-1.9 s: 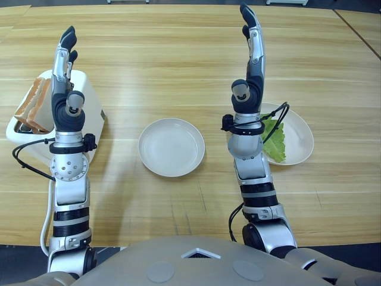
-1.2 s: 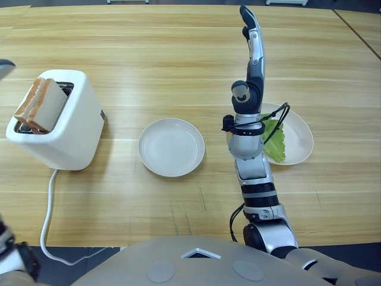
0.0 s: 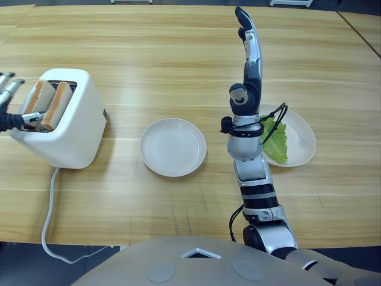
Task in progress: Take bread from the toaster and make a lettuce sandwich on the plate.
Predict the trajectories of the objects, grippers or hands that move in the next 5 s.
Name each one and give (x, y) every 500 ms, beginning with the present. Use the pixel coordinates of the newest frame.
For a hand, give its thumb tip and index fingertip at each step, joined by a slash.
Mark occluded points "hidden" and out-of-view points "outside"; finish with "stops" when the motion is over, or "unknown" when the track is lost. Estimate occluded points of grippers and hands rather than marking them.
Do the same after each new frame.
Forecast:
white toaster: (59, 118) (62, 119) (63, 120) (65, 120) (66, 121) (64, 123) (61, 125) (58, 125) (53, 127) stops
slice of white bread: (41, 105) (46, 108) (49, 110) (51, 110) (52, 111) (49, 112) (45, 113) (40, 113) (32, 114) stops
slice of white bread: (58, 107) (62, 107) (64, 108) (67, 109) (68, 110) (67, 112) (64, 111) (59, 110) (51, 109) stops
left robot hand: (45, 114)/(23, 81) (50, 112)/(36, 90) (53, 110)/(43, 96) (59, 114)/(46, 97) (64, 117)/(46, 98) (63, 119)/(44, 98) (60, 116)/(39, 96) (56, 108)/(32, 93) (41, 94)/(9, 75) (37, 110)/(9, 84) (41, 119)/(17, 94)
right robot hand: (237, 88)/(237, 7) (234, 89)/(234, 10) (230, 90)/(232, 14) (228, 91)/(230, 16) (228, 92)/(229, 16) (227, 93)/(228, 17) (226, 94)/(227, 17) (225, 96)/(225, 17) (223, 97)/(223, 18) (222, 97)/(222, 20) (221, 97)/(222, 21)

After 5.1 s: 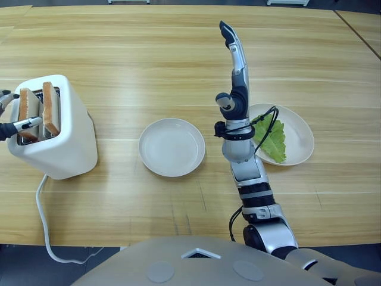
white toaster: (52, 127) (50, 129) (48, 130) (46, 131) stops
slice of white bread: (30, 115) (27, 116) (24, 117) (22, 110) (20, 92) (17, 74) (45, 70) (117, 89) (162, 134) (166, 156) (167, 157)
slice of white bread: (51, 109) (47, 112) (43, 115) (40, 116) (38, 117) (35, 118) stops
small grey plate: (171, 147) (171, 147) (171, 147) (171, 147) (171, 147) (171, 147) (171, 147) (171, 147) (171, 147) (165, 157) (166, 157)
left robot hand: (42, 120)/(18, 96) (38, 118)/(15, 102) (34, 116)/(12, 108) (28, 108)/(8, 104) (18, 93)/(5, 86) (7, 78)/(2, 68) (33, 72)/(32, 61) (111, 80)/(111, 71) (163, 119)/(164, 113) (169, 132)/(171, 121) (161, 113)/(167, 82)
right robot hand: (221, 97)/(221, 21) (218, 98)/(219, 24) (215, 99)/(217, 27) (213, 100)/(216, 29) (213, 100)/(217, 29) (214, 101)/(218, 30) (229, 95)/(238, 24) (267, 82)/(287, 9) (289, 74)/(317, 0) (276, 75)/(304, 9) (268, 87)/(296, 42)

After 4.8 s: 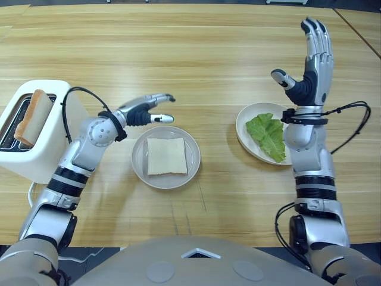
green lettuce leaf: (267, 136) (267, 136) (266, 135) (259, 128) (252, 122) (208, 130) (177, 148) (170, 149) (161, 156) stops
large cream plate: (274, 133) (274, 133) (275, 134) (280, 134) (285, 135) (285, 135) (286, 135) stops
left robot hand: (173, 119)/(174, 99) (144, 105)/(155, 55) (121, 93)/(139, 20) (122, 93)/(140, 23) (124, 92)/(141, 26) (123, 91)/(141, 20) (125, 92)/(143, 21) (116, 87)/(134, 5) (111, 83)/(121, 0) outside outside
right robot hand: (273, 73)/(304, 22) (261, 107)/(283, 72) (251, 133)/(265, 111) (248, 122)/(255, 107) (245, 112)/(244, 104) (201, 120)/(197, 111) (166, 141)/(162, 132) (160, 145)/(154, 137) (161, 163)/(139, 133) (164, 157)/(145, 125) (163, 156)/(144, 124)

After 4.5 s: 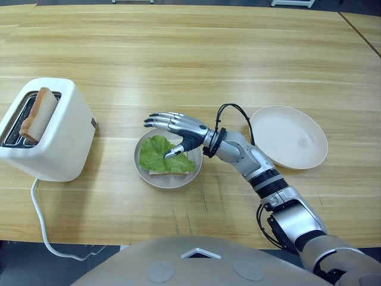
white toaster: (46, 129) (46, 130) (45, 131) (44, 132) (44, 132) (45, 131) (40, 134) (44, 132) stops
slice of white bread: (168, 157) (168, 157) (167, 157) (167, 157) (167, 157) (167, 157) (165, 157) (171, 164) stops
slice of white bread: (39, 116) (37, 117) (35, 118) (34, 119) (29, 110) (45, 84) (145, 116) (166, 157) (168, 159) (170, 158) (172, 157)
green lettuce leaf: (164, 155) (163, 156) (162, 156) (161, 156) (161, 156) (162, 156) (160, 157) (167, 166) stops
small grey plate: (168, 157) (167, 157) (167, 157) (166, 157) (166, 157) (167, 157) (164, 158) (171, 163) stops
left robot hand: outside outside outside (44, 119)/(20, 97) (29, 107)/(18, 92) (38, 75)/(27, 60) (142, 104)/(138, 92) (168, 144)/(167, 133) (169, 145)/(168, 134) (151, 179)/(152, 171) (134, 213)/(136, 209)
right robot hand: (164, 157)/(145, 125) (163, 156)/(144, 124) (163, 156)/(143, 123) (162, 155)/(143, 122) (162, 155)/(143, 122) (175, 136)/(161, 97) (259, 65)/(270, 3) (243, 81)/(255, 24) (242, 82)/(254, 24) (235, 142)/(239, 105) (228, 202)/(223, 186)

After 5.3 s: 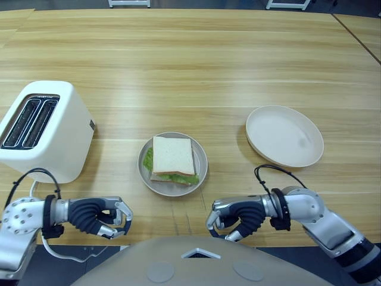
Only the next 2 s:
slice of white bread: (172, 166) (170, 141) (168, 116) (166, 96) (166, 96)
slice of white bread: (173, 156) (171, 132) (168, 108) (166, 88) (166, 87)
green lettuce leaf: (168, 166) (167, 141) (166, 116) (165, 96) (164, 95)
small grey plate: (172, 164) (170, 139) (168, 115) (167, 95) (166, 95)
left robot hand: (123, 233)/(126, 231) (139, 195)/(140, 192) (154, 157)/(155, 152) (166, 122)/(165, 111) (166, 103)/(161, 72)
right robot hand: (224, 238)/(214, 234) (205, 197)/(198, 193) (187, 157)/(182, 152) (173, 117)/(171, 110) (177, 88)/(177, 78)

